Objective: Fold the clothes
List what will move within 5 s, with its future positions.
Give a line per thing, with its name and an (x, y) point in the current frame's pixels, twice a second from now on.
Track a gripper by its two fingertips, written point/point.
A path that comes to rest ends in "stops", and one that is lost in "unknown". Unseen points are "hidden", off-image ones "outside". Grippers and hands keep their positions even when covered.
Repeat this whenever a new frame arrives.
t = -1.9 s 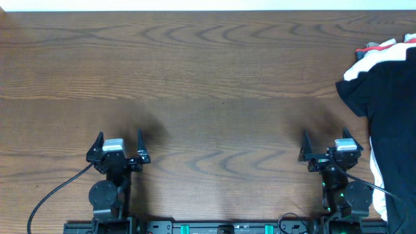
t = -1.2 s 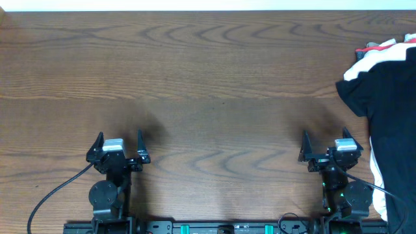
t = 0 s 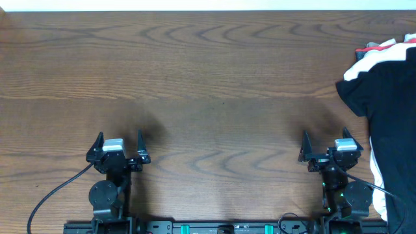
black shirt: (390, 124) (390, 124) (390, 124) (390, 124) (390, 124) (390, 124) (390, 124) (380, 124) (368, 124) (291, 116) (244, 118)
robot's left gripper: (103, 133)/(139, 130) (105, 133)/(139, 130) (131, 135)/(159, 134) (120, 122)/(152, 120) (103, 104)/(138, 96) (106, 114)/(140, 104) (109, 122)/(143, 112) (110, 122)/(143, 112) (109, 118)/(143, 108) (92, 112)/(128, 102) (93, 113)/(129, 104)
robot's right gripper: (305, 131)/(341, 128) (305, 131)/(341, 128) (302, 130)/(334, 129) (294, 125)/(325, 118) (297, 86)/(329, 87) (334, 94)/(358, 108) (342, 93)/(364, 105) (351, 103)/(351, 103) (320, 49)/(320, 49) (191, 89)/(191, 89) (166, 129)/(180, 115)

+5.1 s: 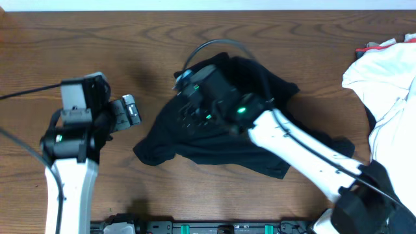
black shirt: (237, 120) (234, 120) (233, 120) (201, 122) (159, 126) (159, 127) (165, 121) (180, 105) (192, 93) stops
robot's left gripper: (98, 114)/(133, 104) (131, 125)/(156, 121) (155, 136)/(157, 136) (96, 111)/(97, 111) (77, 117)/(78, 117) (77, 118)/(79, 116) (77, 118)/(79, 116) (75, 118)/(80, 116) (73, 120)/(82, 114) (74, 121)/(84, 115) (90, 128)/(100, 122)
robot's right gripper: (177, 117)/(194, 103) (233, 92)/(255, 87) (236, 95)/(258, 90) (251, 93)/(273, 90) (221, 114)/(238, 108) (195, 147)/(198, 144) (225, 81)/(225, 81) (255, 59)/(284, 54) (211, 127)/(229, 118) (205, 149)/(213, 143) (227, 129)/(227, 129)

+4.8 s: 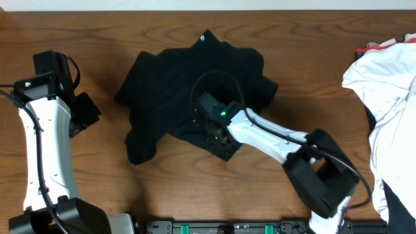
black shirt: (193, 93) (193, 90) (203, 93) (204, 92) (207, 90) (209, 92) (211, 94) (211, 94) (211, 94) (211, 92) (212, 91)
robot's left gripper: (79, 127)/(90, 121) (119, 130)/(130, 125) (143, 139)/(158, 136) (173, 144)/(190, 146) (158, 145)/(159, 145) (117, 127)/(121, 126) (163, 134)/(170, 135) (204, 154)/(213, 160) (207, 151)/(214, 156) (194, 143)/(194, 143) (176, 133)/(176, 133)
robot's right gripper: (216, 144)/(217, 144) (261, 112)/(261, 112) (300, 108)/(300, 108) (299, 106)/(299, 106) (305, 106)/(305, 106) (316, 105)/(316, 105) (314, 103)/(315, 103) (311, 101)/(314, 102) (310, 102)/(313, 102) (309, 102)/(312, 102) (305, 105)/(310, 105)

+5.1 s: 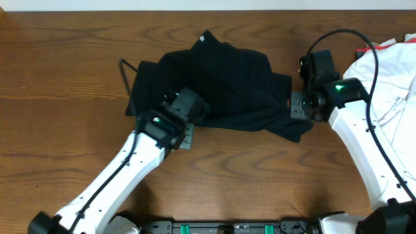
black shirt: (212, 90) (209, 92) (208, 92) (207, 92) (207, 90) (207, 96) (208, 110) (198, 124) (207, 110) stops
robot's left gripper: (170, 129)/(171, 129) (134, 123)/(135, 123) (131, 123)/(132, 123) (131, 123)/(132, 123) (130, 119)/(130, 119) (117, 109)/(118, 109) (71, 101)/(72, 100) (47, 103)/(48, 102) (72, 90)/(74, 90) (74, 88)/(75, 88) (69, 87)/(71, 87)
robot's right gripper: (298, 109)/(305, 110) (277, 120)/(290, 120) (263, 129)/(275, 128) (260, 136)/(261, 136) (282, 113)/(282, 113) (292, 105)/(292, 105) (315, 70)/(315, 70) (328, 60)/(328, 60) (333, 64)/(333, 64) stops

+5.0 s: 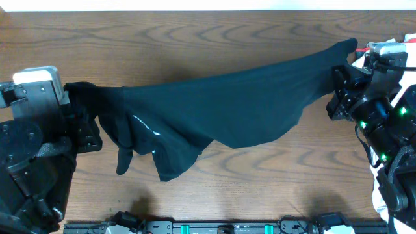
black shirt: (207, 110) (205, 109) (203, 107) (202, 106) (220, 98) (205, 90) (214, 31) (214, 78) (216, 109) stops
robot's left gripper: (69, 87)/(71, 87) (47, 103)/(49, 103) (49, 98)/(50, 98) (68, 63)/(69, 63) (91, 72)/(93, 72) (81, 22)/(82, 22) outside (100, 48)/(101, 49) (90, 58)/(106, 63) (131, 60)/(146, 66) (153, 69)/(166, 73)
robot's right gripper: (336, 65)/(336, 65) (342, 78)/(342, 78) (344, 80)/(344, 80) (331, 60)/(331, 60) (322, 61)/(322, 61) (313, 33)/(313, 33) outside (308, 59)/(308, 59) (288, 92)/(302, 86) (277, 88)/(293, 84) (257, 90)/(271, 87)

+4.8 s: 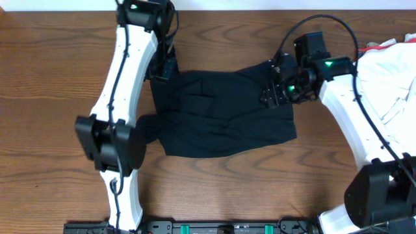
black shirt: (217, 110) (217, 110) (217, 110) (230, 104) (247, 96) (247, 96) (246, 96) (236, 93) (234, 92) (233, 92) (224, 92)
robot's left gripper: (146, 78)/(159, 82) (155, 72)/(167, 75) (150, 67)/(163, 70) (147, 64)/(162, 67) (169, 59)/(185, 63) (205, 83)/(218, 90) (210, 93)/(210, 94) (178, 74)/(192, 79) (190, 70)/(207, 76) (186, 84)/(197, 88) (159, 86)/(160, 86)
robot's right gripper: (260, 99)/(278, 96) (250, 76)/(265, 75) (257, 73)/(266, 72) (284, 61)/(287, 61) (295, 56)/(310, 60) (302, 32)/(321, 37) (302, 40)/(321, 44) (280, 73)/(298, 76) (264, 93)/(281, 96) stops

